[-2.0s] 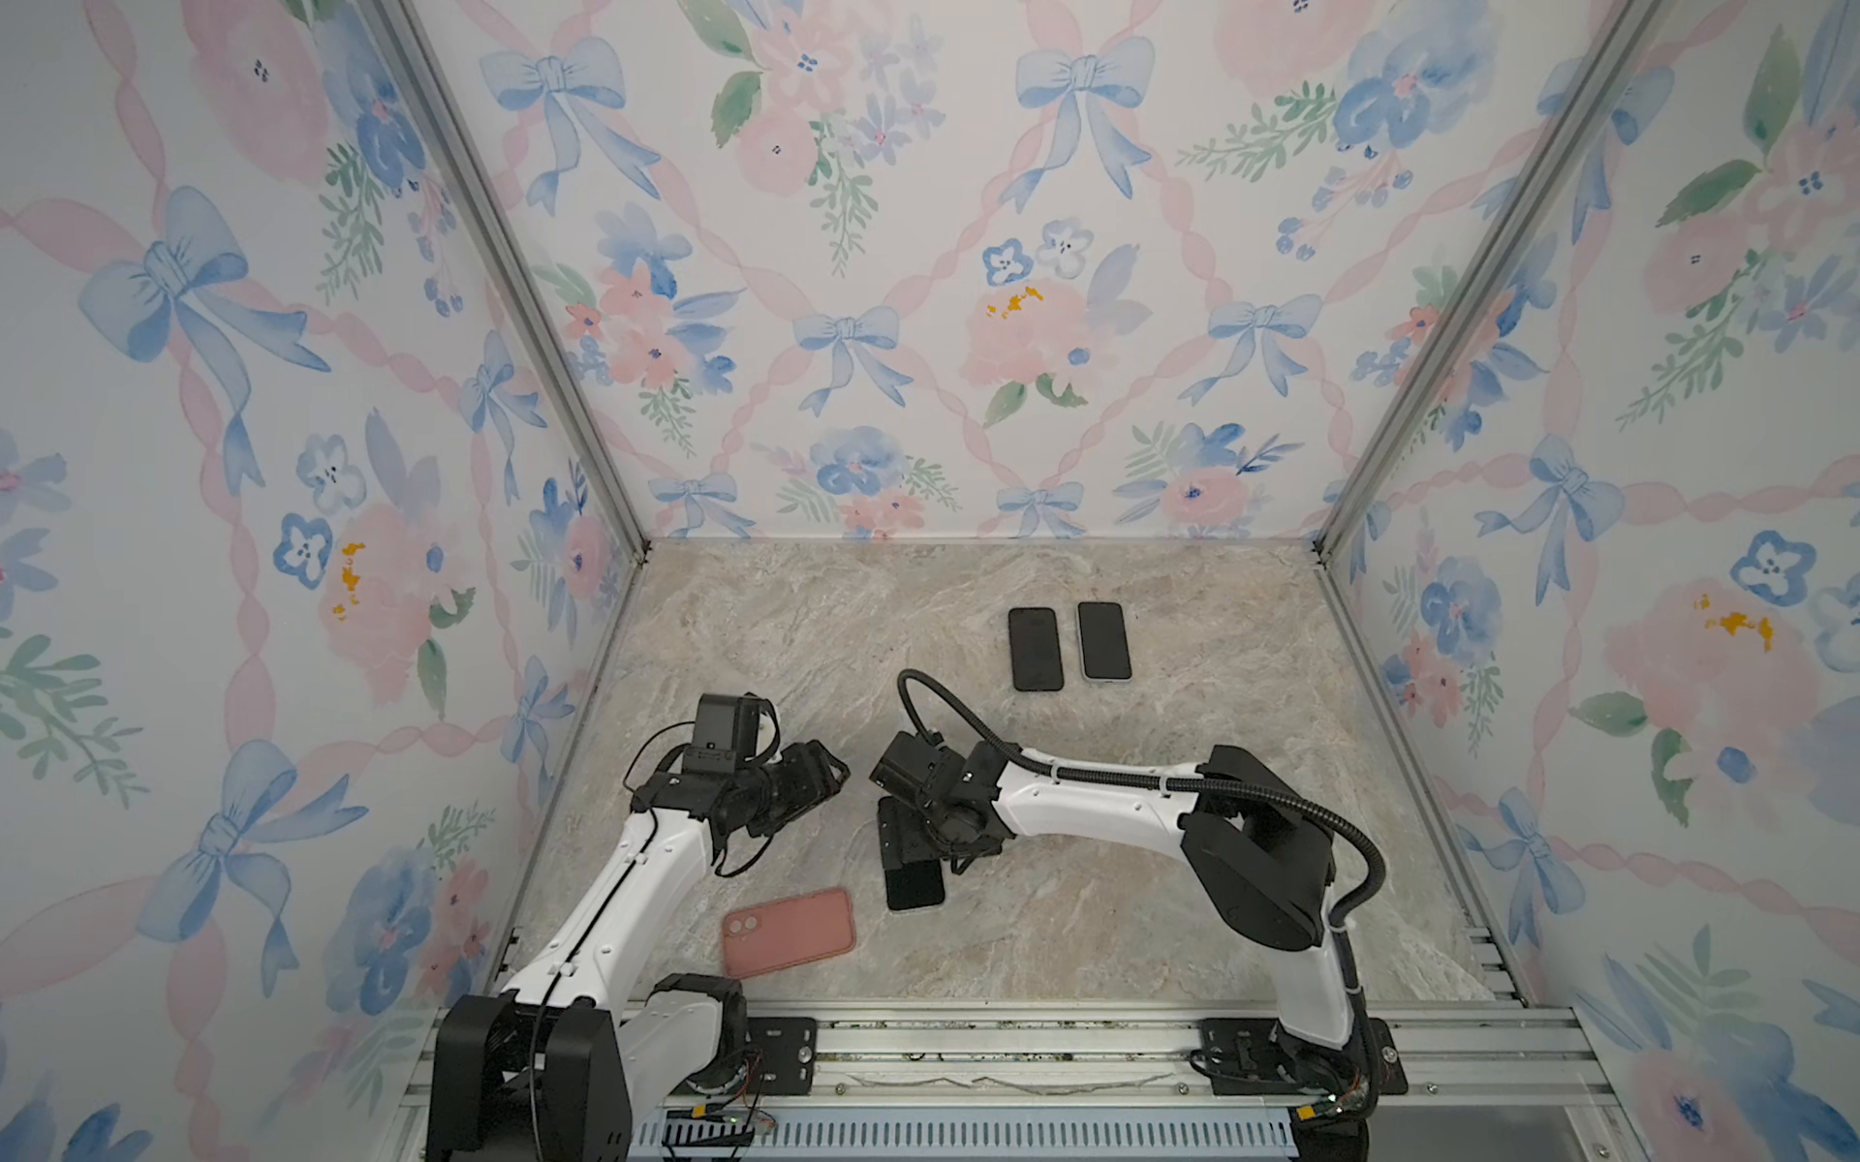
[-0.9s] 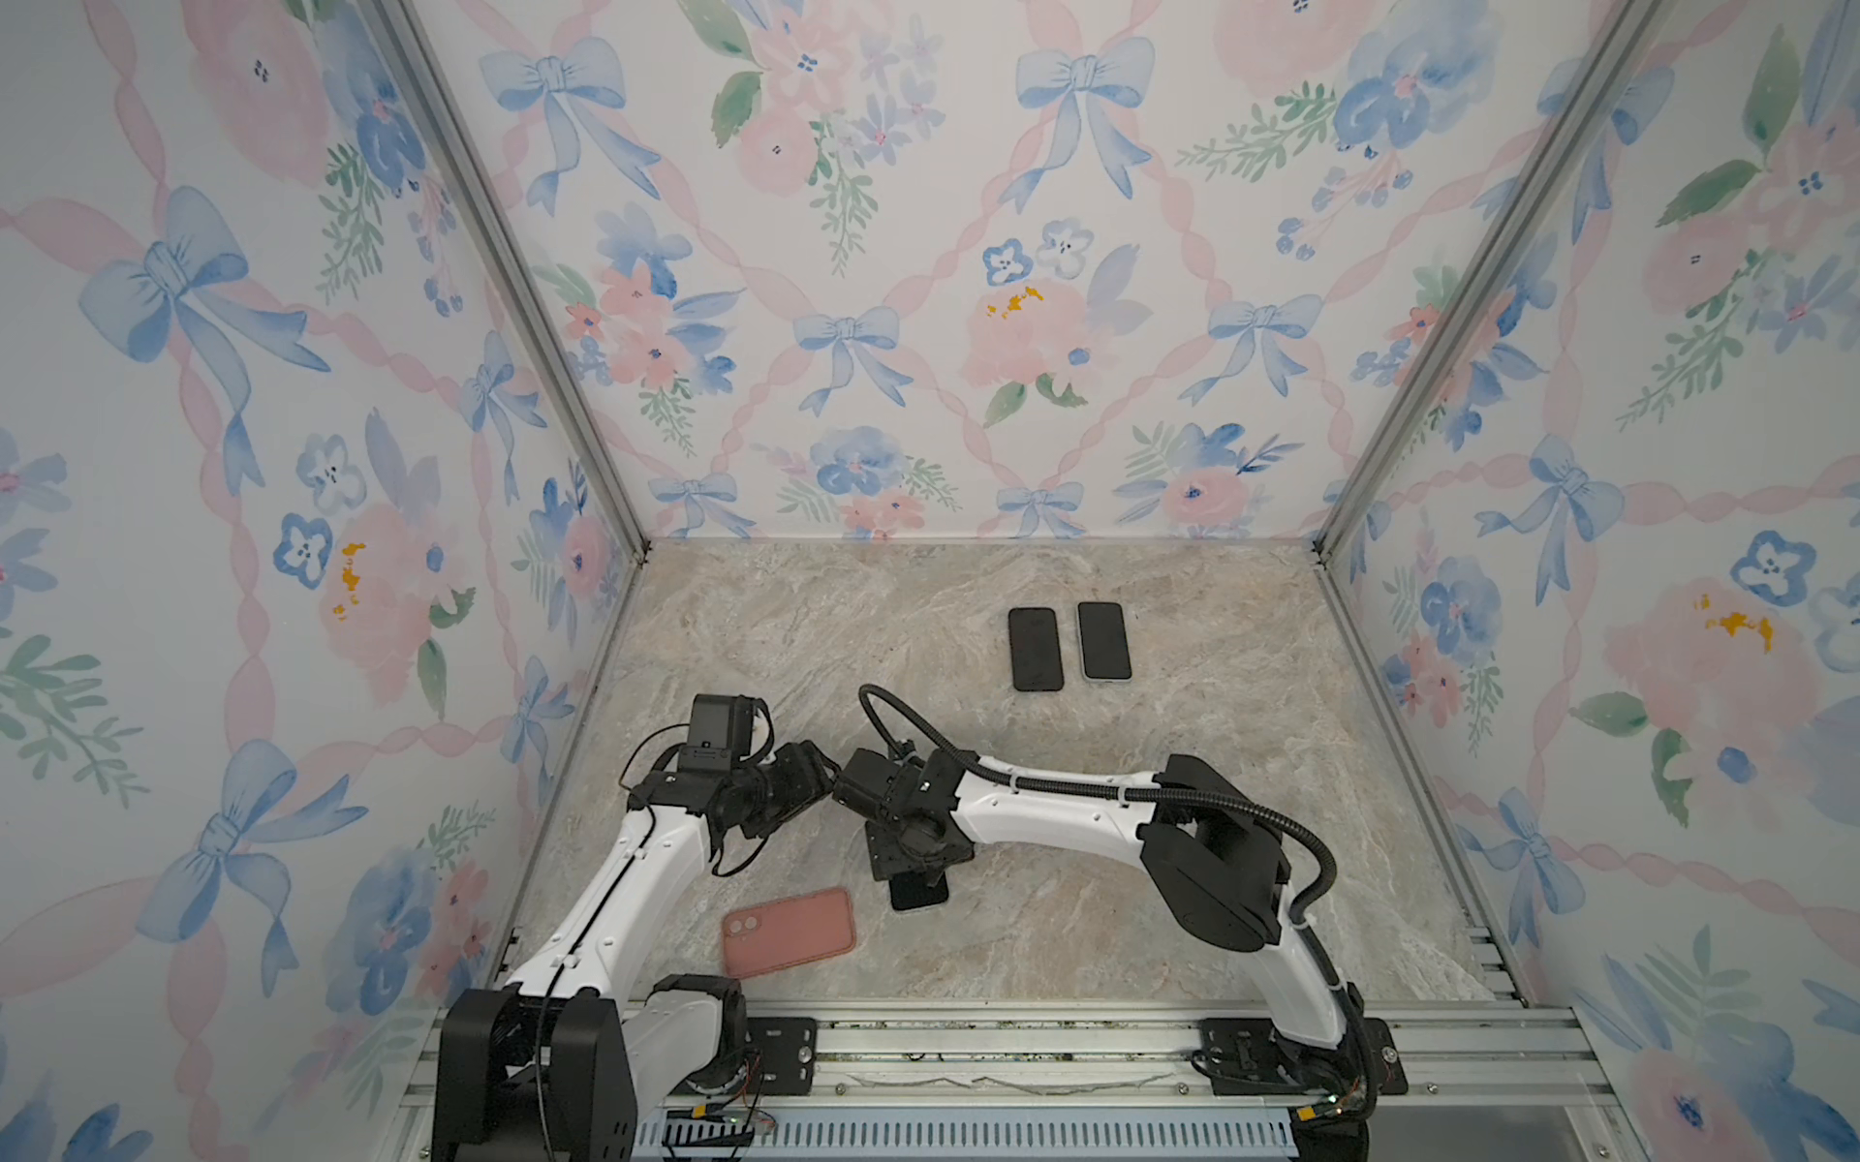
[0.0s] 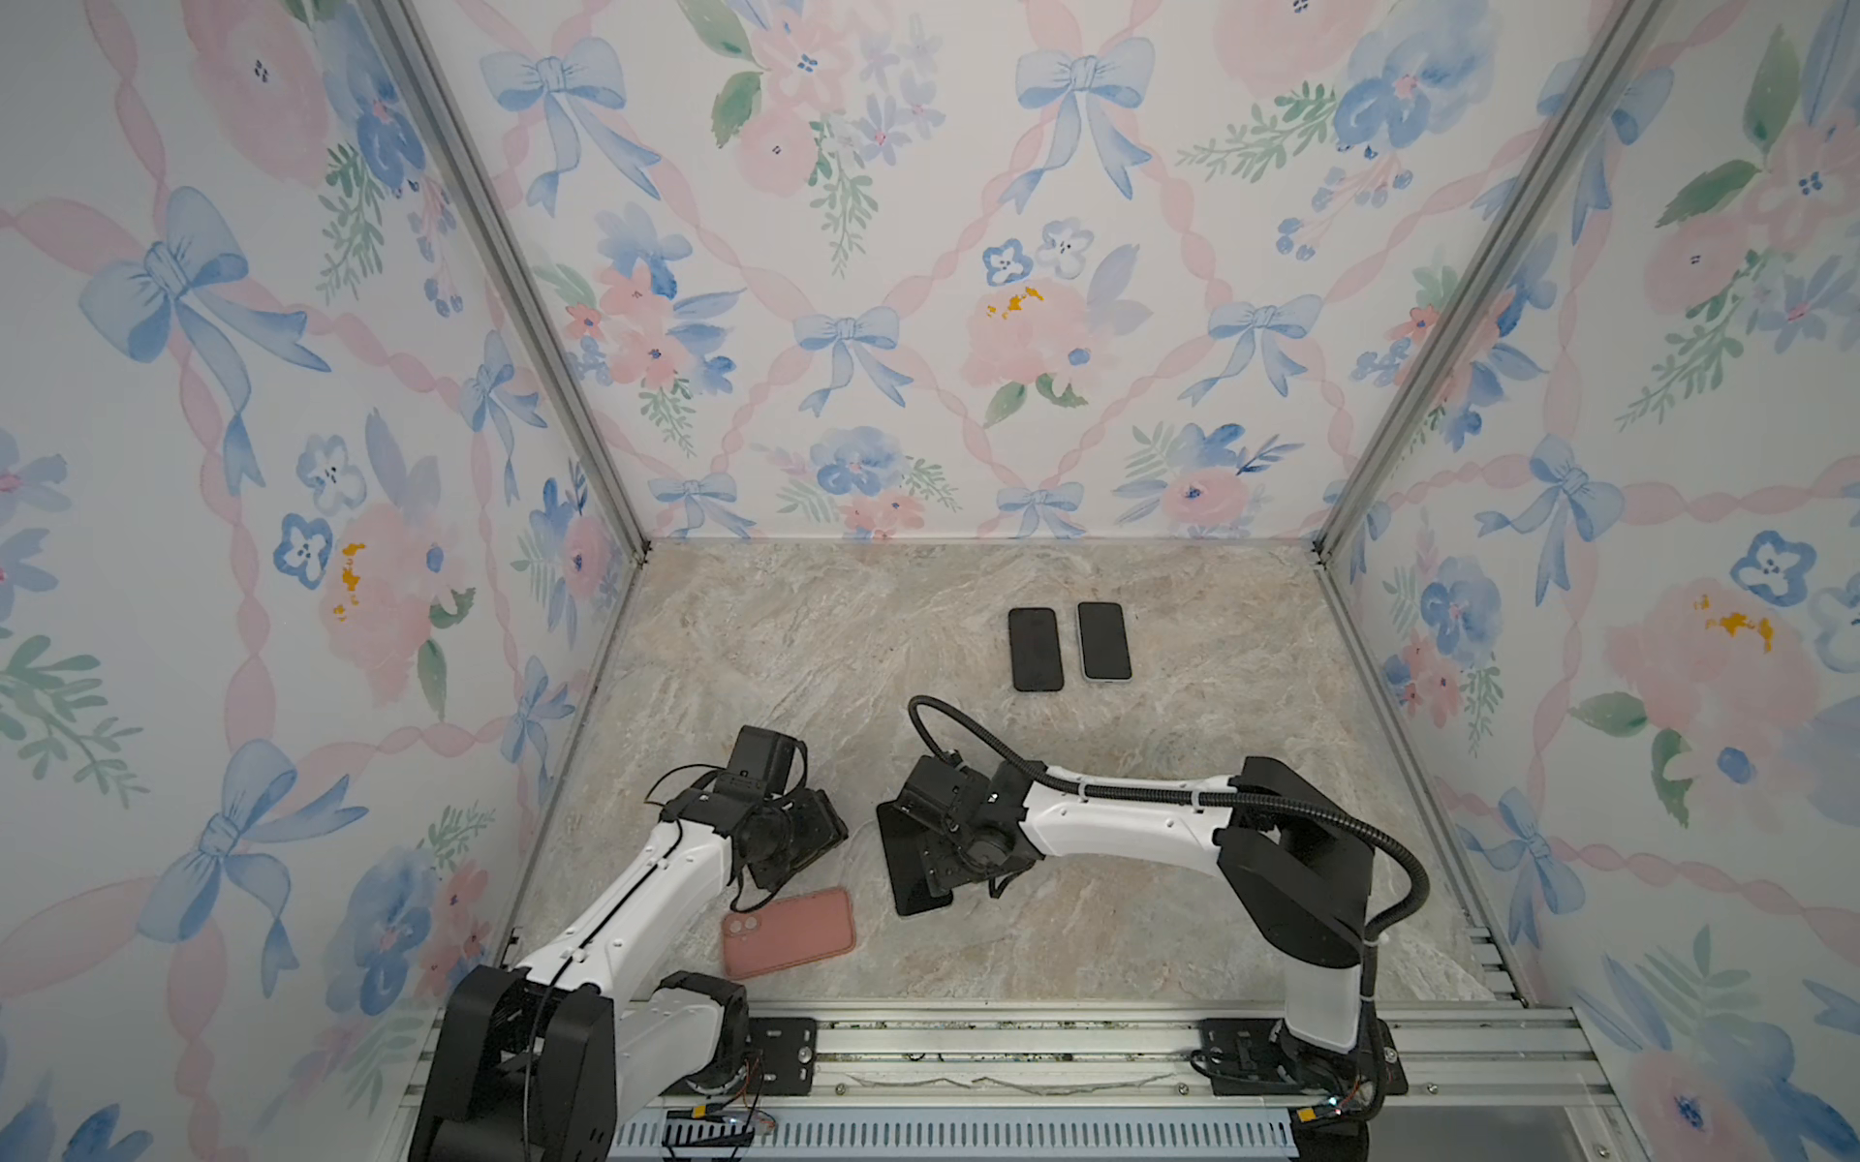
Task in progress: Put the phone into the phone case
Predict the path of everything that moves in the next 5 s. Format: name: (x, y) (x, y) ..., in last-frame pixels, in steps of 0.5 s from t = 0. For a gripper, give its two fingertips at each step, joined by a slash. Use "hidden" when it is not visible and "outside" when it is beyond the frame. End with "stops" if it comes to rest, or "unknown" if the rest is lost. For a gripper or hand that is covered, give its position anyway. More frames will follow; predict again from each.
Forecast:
black phone: (915, 854) (915, 854) (915, 854) (915, 854) (915, 854) (915, 854) (921, 857) (957, 865) (1014, 863) (1070, 863) (1077, 863)
pink phone case: (788, 930) (788, 930) (788, 930) (782, 930) (764, 927) (776, 917) (782, 912) (798, 910) (866, 871) (959, 823) (983, 808)
robot's left gripper: (803, 860)/(844, 830) (786, 887)/(819, 852) (769, 921)/(795, 891) (769, 906)/(779, 896) (779, 890)/(780, 889) (791, 872)/(792, 871) (797, 870)/(799, 869) (807, 868)/(808, 867) (874, 835)/(875, 834) (985, 785)/(987, 784) (978, 787)/(1017, 768)
robot's right gripper: (935, 870)/(988, 854) (919, 851)/(974, 833) (911, 847)/(965, 830) (912, 845)/(967, 827) (901, 858)/(966, 838) (882, 867)/(950, 849) (891, 864)/(948, 849) (912, 867)/(963, 852) (989, 863)/(1040, 850) (1044, 864)/(1097, 854) (1049, 862)/(1101, 853)

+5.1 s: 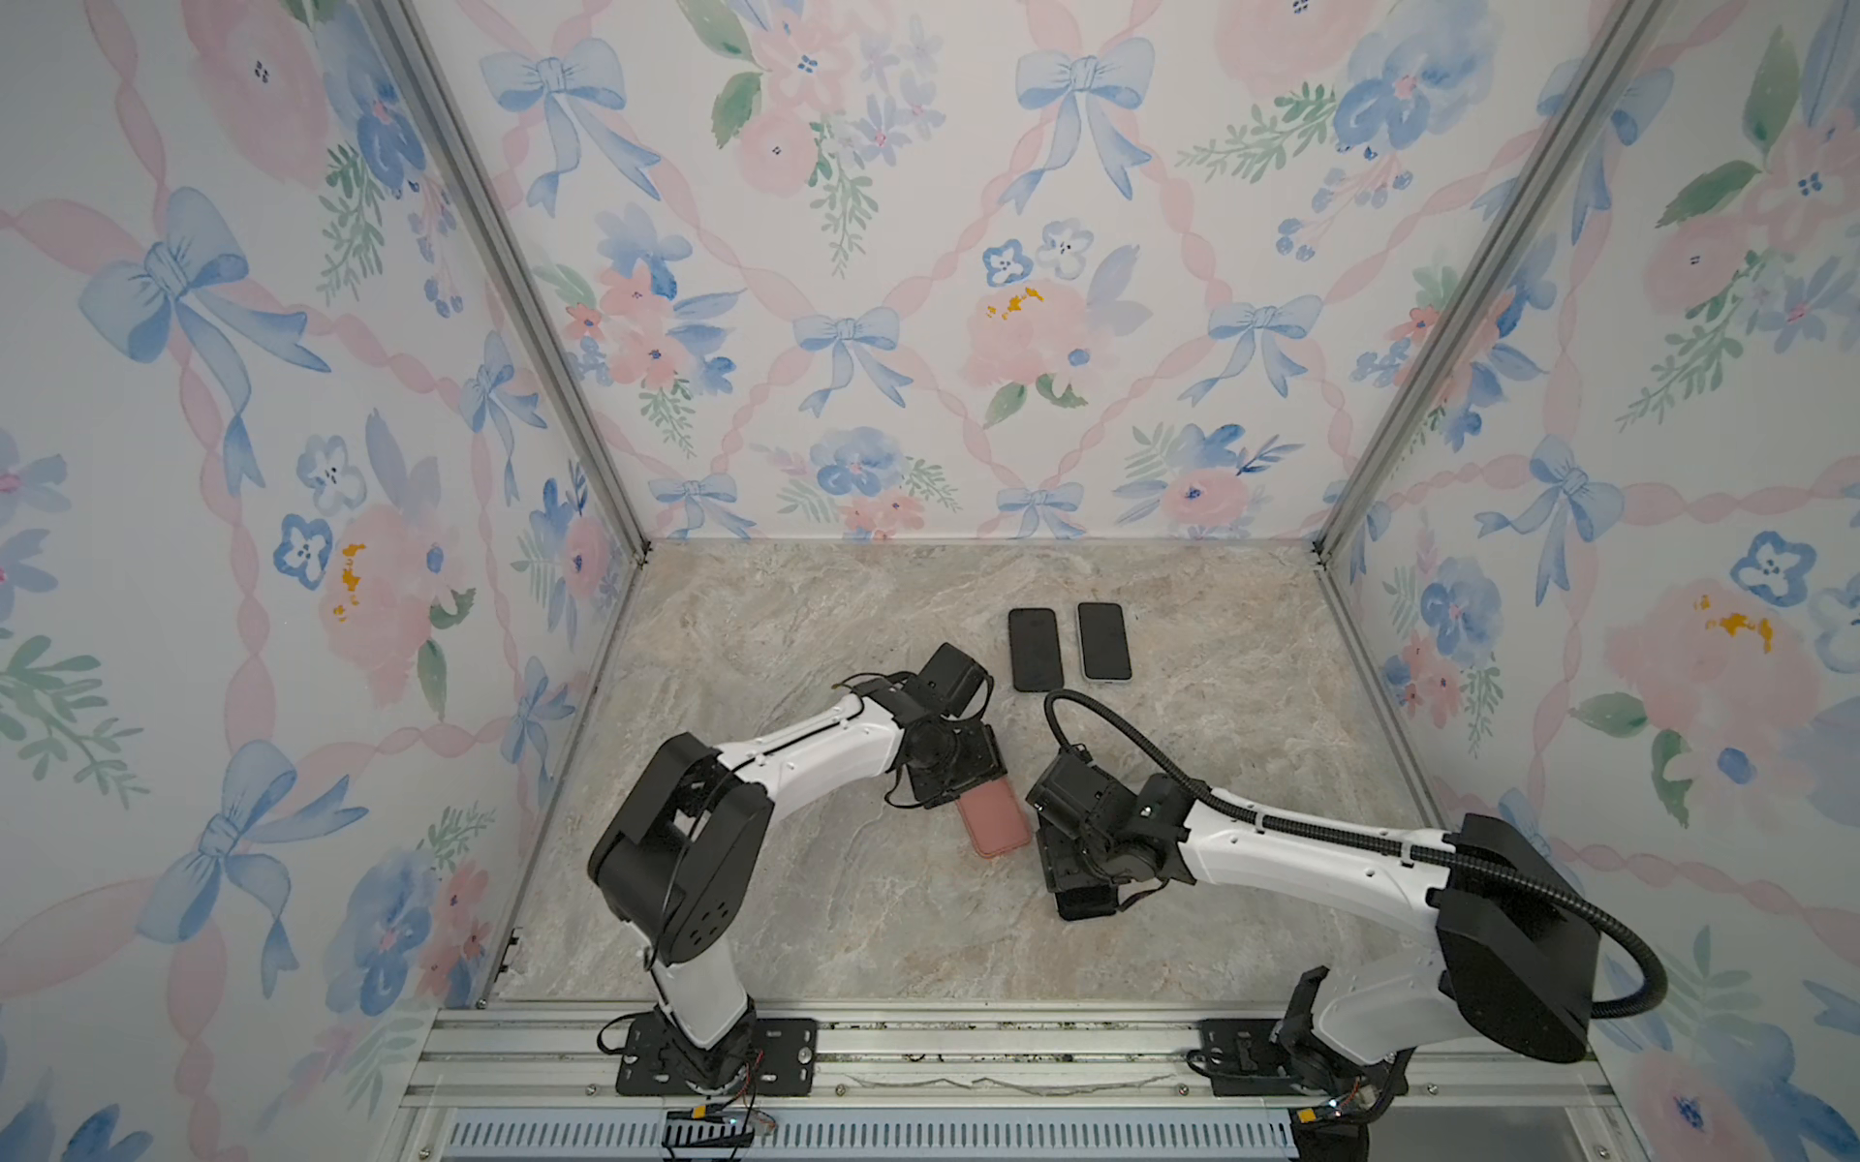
black phone: (1078, 863) (1061, 854) (1061, 860) (1057, 851) (1046, 849) (1030, 836) stops
pink phone case: (988, 805) (988, 799) (991, 796) (991, 793) (998, 798) (1016, 824) (1035, 837) stops
robot's left gripper: (960, 792)/(1003, 772) (946, 833)/(988, 816) (977, 823)/(1011, 806) (972, 825)/(995, 811) (998, 812)/(1012, 804) (1009, 804)/(1018, 799) (1013, 808)/(1019, 805) (1013, 810)/(1016, 808) (1012, 785)/(1013, 784) (1010, 767)/(1010, 765) (1012, 754)/(1012, 752)
robot's right gripper: (1047, 861)/(1099, 851) (1029, 857)/(1078, 841) (1032, 863)/(1081, 845) (1033, 855)/(1079, 833) (1023, 856)/(1067, 833) (1022, 857)/(1065, 834) (1020, 858)/(1063, 835) (1007, 857)/(1064, 827) (1043, 820)/(1089, 835) (1090, 812)/(1105, 840) (1096, 793)/(1102, 813)

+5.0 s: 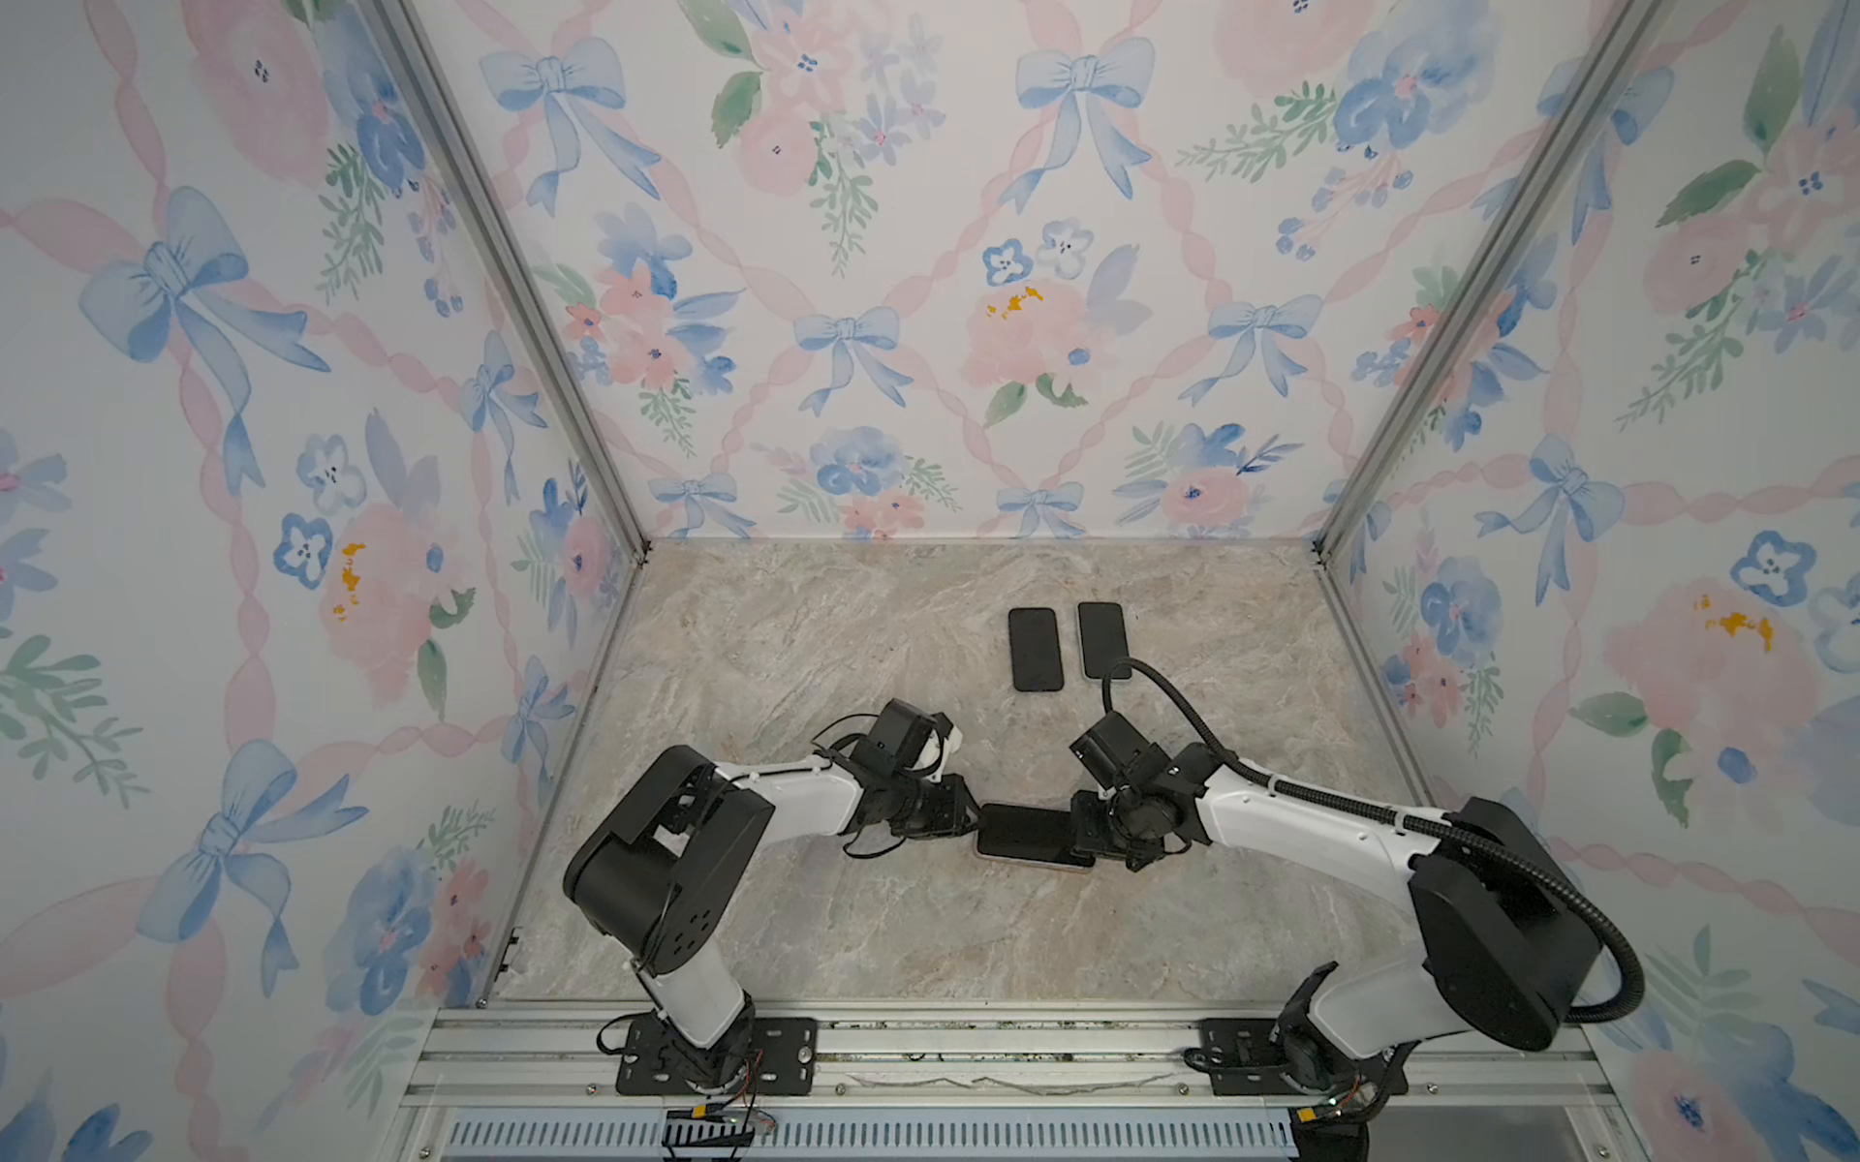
robot's left gripper: (1012, 754)/(1012, 752) (1013, 751)/(1013, 749) (987, 758)/(999, 744) (941, 739)/(971, 728) (946, 749)/(975, 740) (962, 782)/(985, 776) (971, 809)/(994, 803) (969, 807)/(992, 801) (964, 812)/(987, 805) (943, 815)/(966, 808) (949, 831)/(972, 823)
robot's right gripper: (1096, 793)/(1102, 813) (1089, 795)/(1090, 801) (1092, 803)/(1093, 807) (1077, 818)/(1080, 821) (1074, 823)/(1077, 826) (1084, 821)/(1087, 824) (1082, 831)/(1084, 834) (1074, 831)/(1076, 833) (1051, 822)/(1054, 824) (1032, 812)/(1034, 815) (1032, 822)/(1050, 836)

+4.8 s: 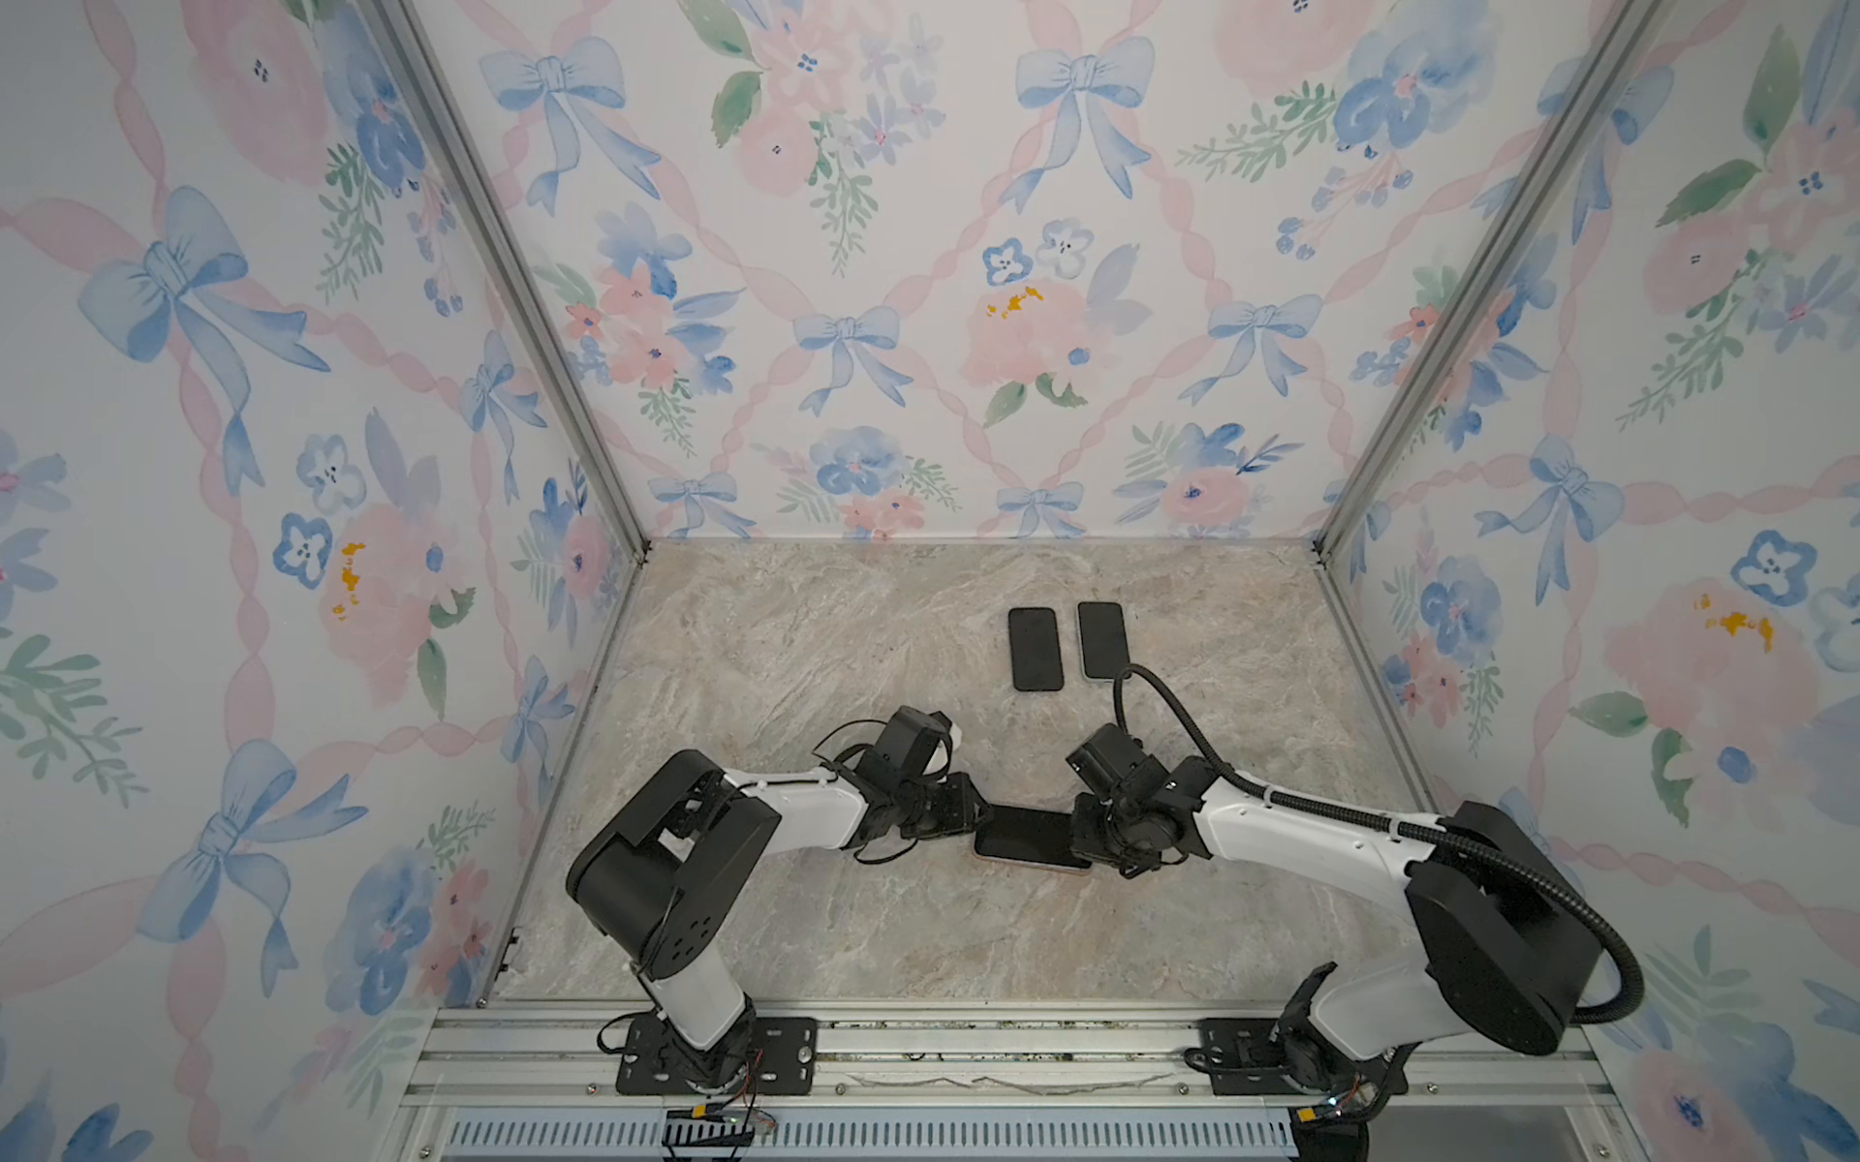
robot's left gripper: (943, 822)/(966, 814) (956, 841)/(978, 833) (945, 832)/(968, 825) (961, 822)/(983, 818) (972, 815)/(984, 814) (981, 809)/(987, 809) (977, 817)/(988, 817) (979, 821)/(994, 820) (980, 821)/(996, 819) (980, 821)/(994, 818) (968, 845)/(987, 842)
robot's right gripper: (1033, 824)/(1042, 832) (1034, 824)/(1062, 840) (1042, 829)/(1094, 842) (1064, 838)/(1107, 844) (1066, 840)/(1101, 845) stops

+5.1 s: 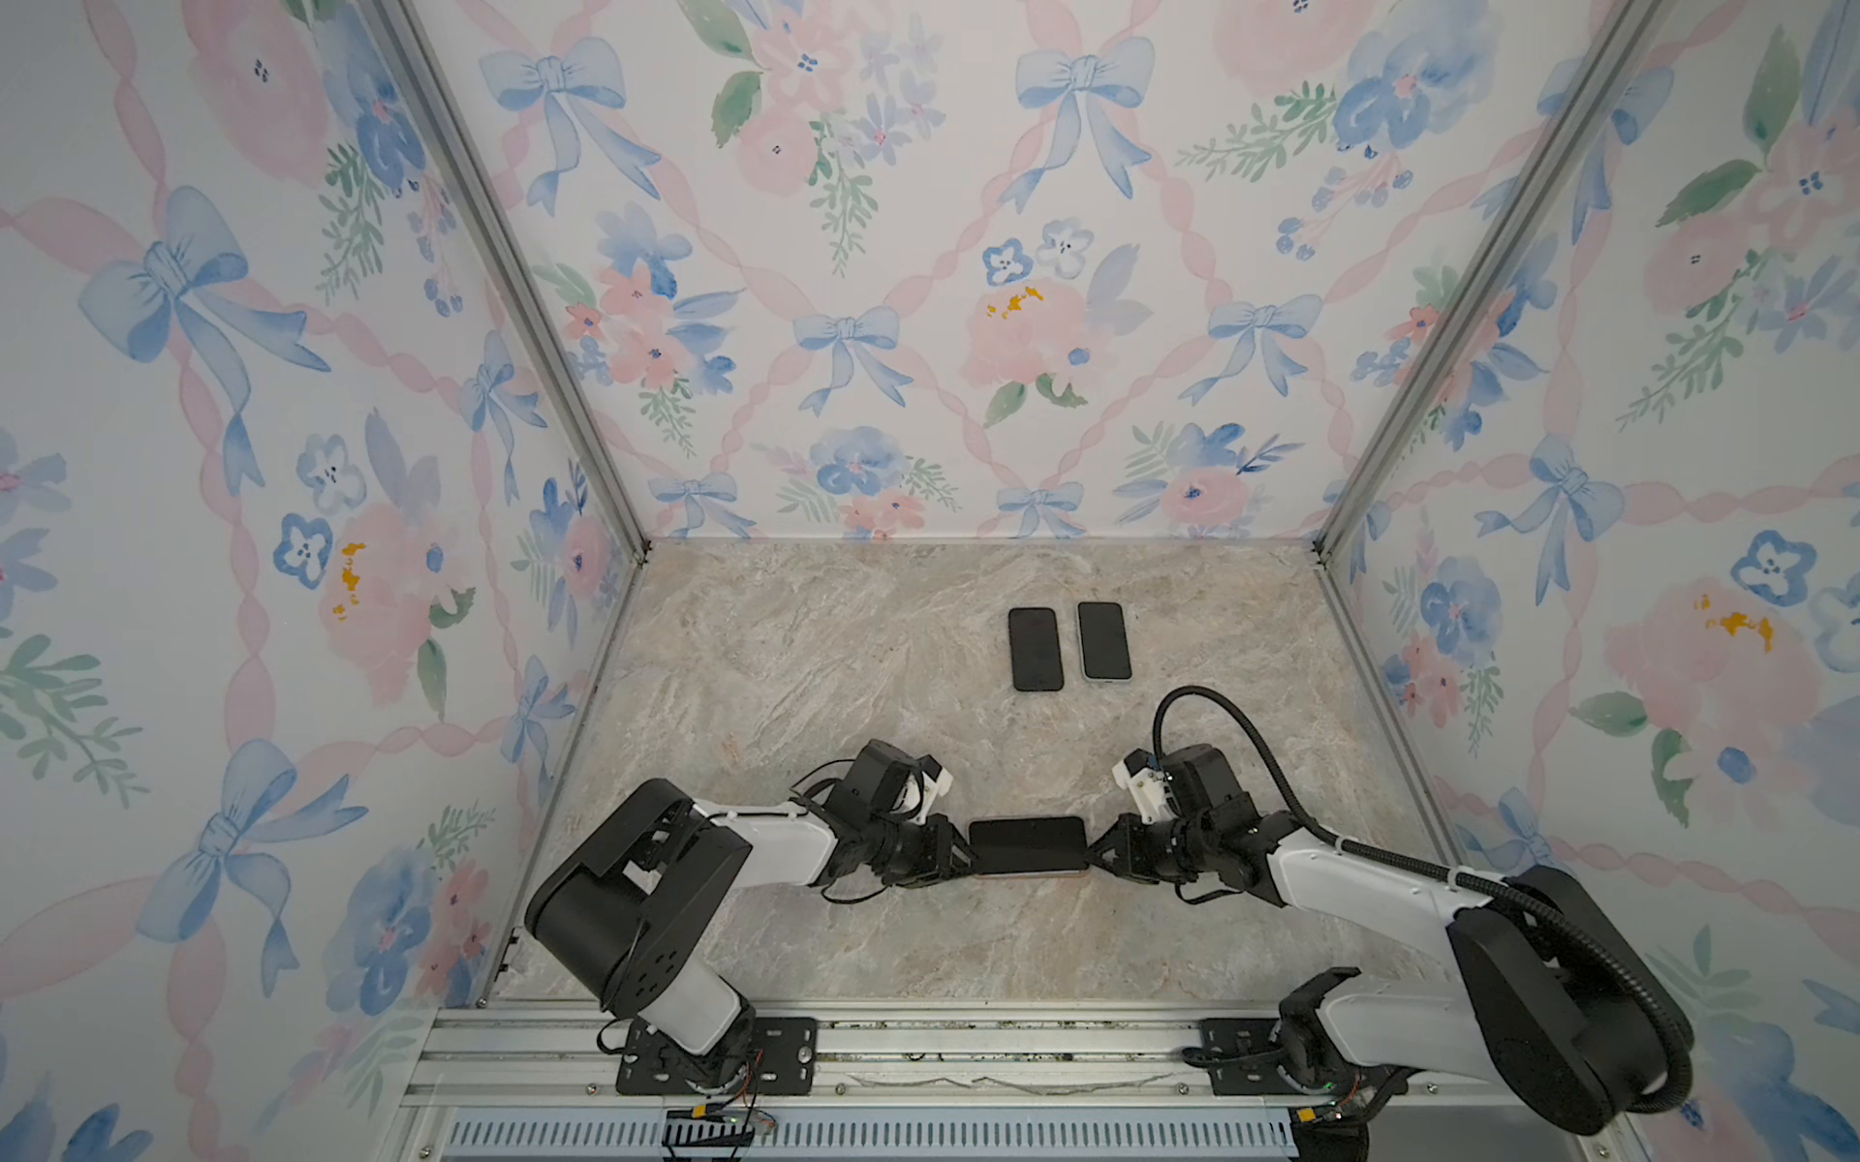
robot's left gripper: (966, 849)/(986, 845) (963, 867)/(980, 865) (970, 874)/(985, 871) (971, 874)/(985, 870) (967, 871)/(980, 867) (963, 872)/(976, 868) (950, 867)/(970, 862) (983, 901)/(1010, 900) (991, 875)/(1015, 872) (980, 848)/(999, 844) (992, 830)/(1009, 826)
robot's right gripper: (1067, 844)/(1091, 846) (1083, 865)/(1100, 866) (1090, 864)/(1100, 865) (1090, 863)/(1093, 863) (1079, 857)/(1082, 857) (1069, 838)/(1070, 838) (1072, 848)/(1088, 846) (1042, 815)/(1078, 809) (1019, 796)/(1055, 788) (1031, 828)/(1055, 823) (1041, 860)/(1059, 857)

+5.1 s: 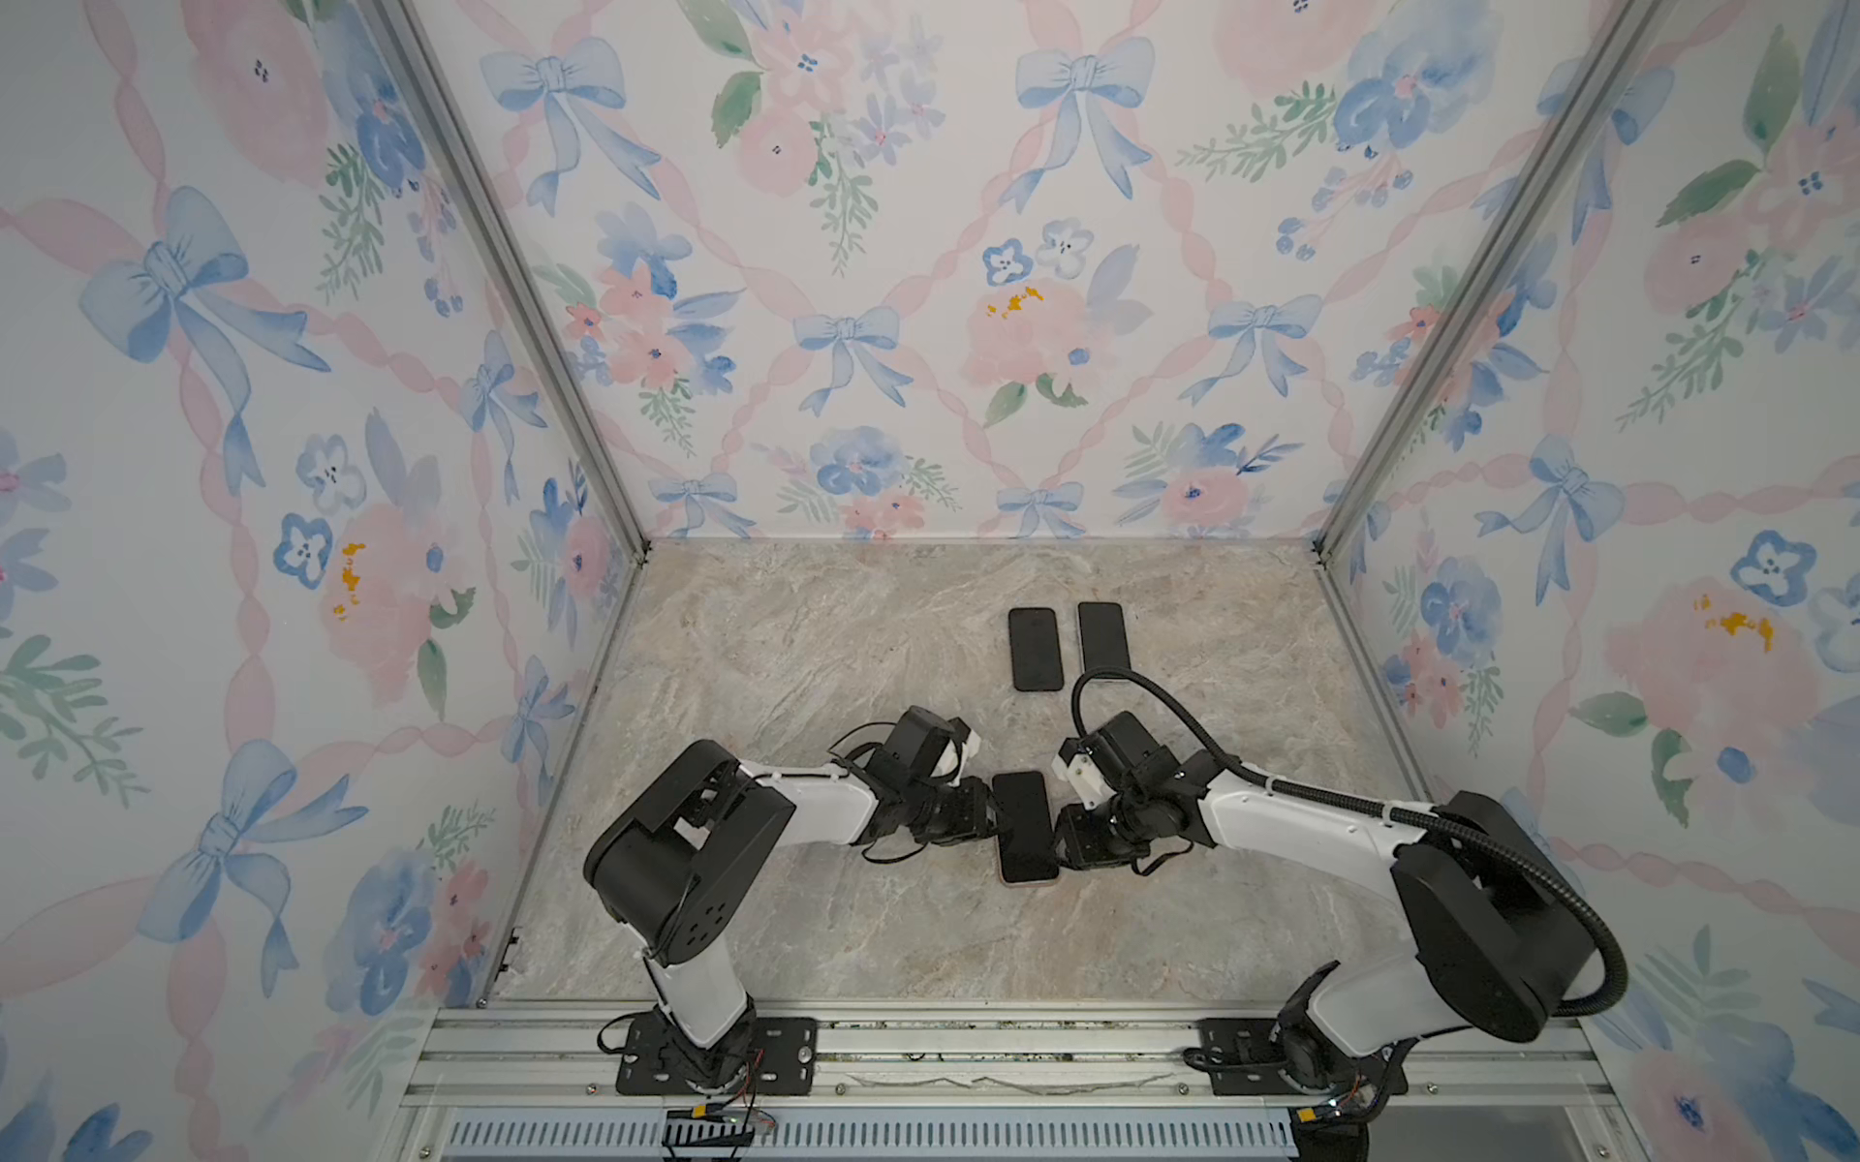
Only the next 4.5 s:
robot's left gripper: (992, 830)/(1011, 826) (985, 873)/(1004, 866) (994, 874)/(1010, 868) (997, 874)/(1010, 869) (998, 874)/(1010, 869) (995, 872)/(1007, 867) (997, 870)/(1009, 865) (993, 866)/(1005, 861) (982, 810)/(997, 804) (991, 806)/(1006, 801)
robot's right gripper: (1046, 859)/(1065, 858) (1050, 864)/(1067, 867) (1046, 865)/(1056, 866) (1049, 868)/(1056, 869) (1051, 870)/(1055, 871) (1058, 860)/(1075, 861) (1047, 861)/(1059, 862) (1052, 861)/(1068, 862) (1038, 796)/(1063, 800) (1033, 797)/(1047, 799)

